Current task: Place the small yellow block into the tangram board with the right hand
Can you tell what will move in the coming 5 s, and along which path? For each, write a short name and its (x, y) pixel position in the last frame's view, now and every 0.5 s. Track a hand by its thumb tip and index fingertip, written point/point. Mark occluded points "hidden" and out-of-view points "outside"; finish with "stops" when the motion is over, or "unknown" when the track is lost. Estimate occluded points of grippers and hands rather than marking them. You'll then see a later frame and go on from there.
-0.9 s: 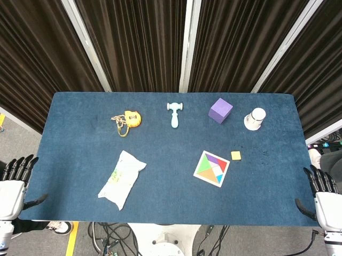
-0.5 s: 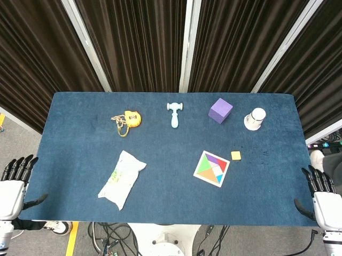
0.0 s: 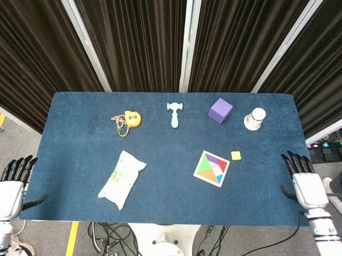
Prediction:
small yellow square block: (236, 155) (236, 155) (236, 155) (236, 155) (236, 157) (237, 158) (232, 158) (219, 166) (218, 168) stops
right robot hand: (282, 186)/(282, 155) (258, 168)/(249, 140) (249, 164)/(240, 140) (242, 163)/(235, 145) (239, 163)/(234, 150) (239, 163)/(235, 152) (235, 163)/(230, 152) (223, 171)/(216, 161) (222, 173)/(214, 162) (221, 174)/(213, 161) (220, 173)/(213, 158)

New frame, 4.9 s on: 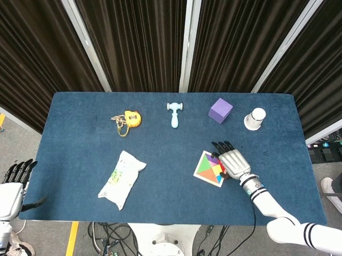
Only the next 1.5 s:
right robot hand: (221, 173)/(212, 157) (219, 172)/(215, 162) (219, 174)/(216, 167) (229, 171)/(223, 154)

